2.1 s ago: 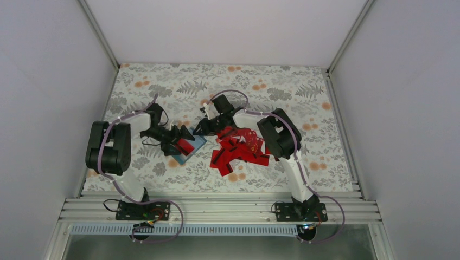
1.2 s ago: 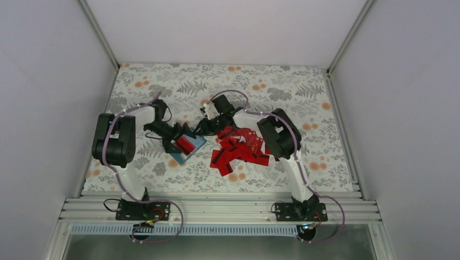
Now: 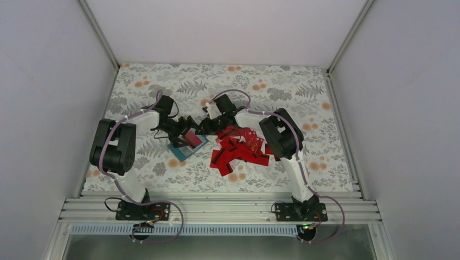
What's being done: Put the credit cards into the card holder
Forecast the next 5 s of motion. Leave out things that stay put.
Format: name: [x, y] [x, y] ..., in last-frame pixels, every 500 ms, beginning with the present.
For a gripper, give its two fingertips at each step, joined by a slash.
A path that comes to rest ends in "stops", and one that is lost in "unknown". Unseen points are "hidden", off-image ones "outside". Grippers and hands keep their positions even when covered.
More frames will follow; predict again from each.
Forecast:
blue card holder: [188, 145] [193, 145] [196, 144] [198, 144] stops
red card with black stripe: [192, 139] [198, 140] [201, 140] [203, 139] [205, 139] stops
robot's left gripper: [188, 144]/[201, 129] [190, 142]/[205, 130] [193, 140]/[208, 128] [193, 139]/[210, 127] [191, 136]/[204, 129] [193, 139]/[199, 137] [192, 142]/[196, 141] [195, 140]/[199, 139] [195, 137]/[200, 136] [197, 141]/[198, 141] [199, 142]/[199, 142]
robot's right gripper: [197, 134]/[201, 135] [203, 135]/[207, 136] [205, 134]/[209, 135] [206, 134]/[211, 135] [209, 133]/[215, 134] [214, 131]/[219, 132] [215, 135]/[220, 135] [214, 135]/[219, 135] [214, 134]/[220, 134] [210, 132]/[215, 132] [209, 135]/[215, 136]

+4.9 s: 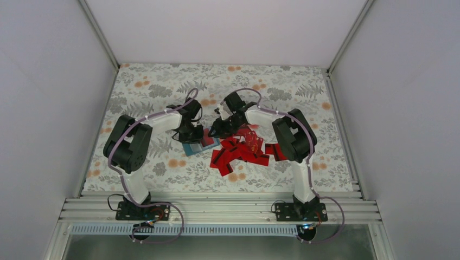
red card with black stripe: [207, 138] [207, 138] [207, 137] [205, 138] hidden hidden [193, 141] stops
robot's left gripper: [199, 142]/[199, 142] [199, 143]/[199, 143] [200, 142]/[200, 142] [196, 141]/[196, 141] [184, 132]/[185, 132] [170, 130]/[176, 129] [176, 127]/[186, 126] [196, 129]/[205, 129] [224, 140]/[233, 140] [245, 134]/[250, 135] [249, 141]/[253, 142]
robot's right gripper: [209, 135]/[215, 136] [209, 136]/[215, 137] [207, 137]/[213, 138] [204, 136]/[209, 137] [195, 136]/[200, 136] [185, 139]/[191, 140] [206, 126]/[213, 126] [236, 131]/[246, 134] [256, 141]/[266, 147] stops

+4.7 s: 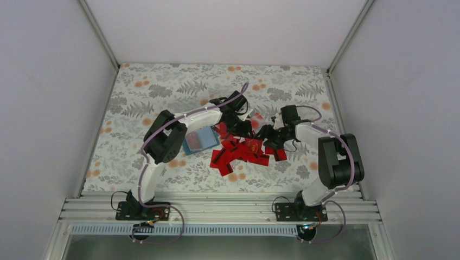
red card with gold lettering: [253, 144] [253, 144] [253, 144] [253, 144] [253, 143] [251, 141] [251, 128] [250, 104] [239, 89] [233, 90] [231, 90]
robot's left gripper: [249, 137]/[253, 138] [249, 143]/[252, 144] [248, 145]/[250, 145] [248, 147]/[250, 148] [247, 148]/[249, 148] [237, 141]/[242, 141] [217, 127]/[229, 127] [222, 112]/[229, 110] [229, 93]/[232, 90] [229, 90]/[230, 89] [228, 90]/[228, 90]
robot's right gripper: [255, 137]/[264, 144] [253, 139]/[261, 146] [253, 139]/[258, 146] [252, 137]/[255, 142] [254, 143]/[255, 144] [253, 142]/[253, 142] [253, 128]/[253, 128] [253, 104]/[253, 105] [241, 89]/[241, 89] [236, 90]/[236, 91] [233, 91]/[233, 92]

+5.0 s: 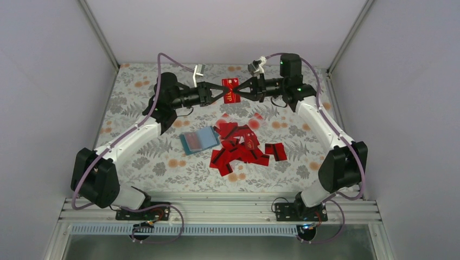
red card with gold lettering: [231, 91] [210, 113] [193, 133] [194, 142] [195, 142] [195, 143] [195, 143] [195, 141] [194, 139] stops
robot's left gripper: [228, 90]/[228, 90] [213, 96]/[213, 96] [191, 136]/[192, 136] [193, 141]/[193, 141] [194, 141]/[194, 141] [194, 142]/[194, 142] [194, 143]/[194, 143] [195, 140]/[195, 140] [195, 138]/[195, 138] stops
robot's right gripper: [233, 91]/[233, 92] [231, 92]/[235, 99] [220, 124]/[227, 129] [216, 129]/[222, 133] [211, 127]/[215, 130] [208, 131]/[212, 133] [209, 134]/[213, 136] stops

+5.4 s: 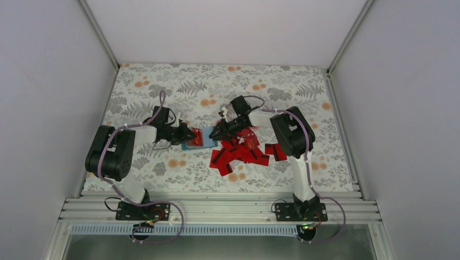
red card with gold lettering: [194, 136] [195, 136] [198, 136] [199, 136] [200, 136] [200, 137] [202, 138] stops
robot's left gripper: [196, 136]/[196, 136] [197, 136]/[198, 136] [200, 136]/[200, 136] [201, 136]/[201, 136] [197, 137]/[201, 135] [195, 138]/[204, 134] [198, 138]/[208, 135] [199, 138]/[209, 134] [200, 138]/[209, 135] [198, 138]/[211, 133] [197, 130]/[206, 129]

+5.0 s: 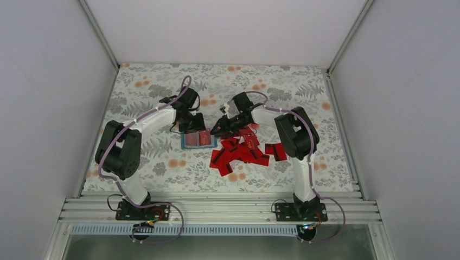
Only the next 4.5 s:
red card with gold lettering: [205, 138] [205, 138] [205, 138] [206, 138] [206, 138] [201, 138] [195, 139] [191, 138] [186, 138] [183, 138]
robot's left gripper: [197, 130]/[205, 129] [198, 135]/[200, 135] [198, 137]/[200, 137] [200, 138]/[201, 138] [200, 138]/[202, 138] [196, 135]/[198, 135] [186, 135]/[188, 134] [176, 141]/[178, 140] [172, 140]/[174, 140] [170, 124]/[173, 123]
robot's right gripper: [211, 133]/[216, 136] [211, 133]/[215, 136] [209, 135]/[213, 138] [208, 135]/[212, 138] [205, 134]/[209, 137] [200, 135]/[204, 137] [193, 134]/[197, 137] [185, 133]/[192, 136] [172, 129]/[179, 133] [170, 120]/[176, 123]

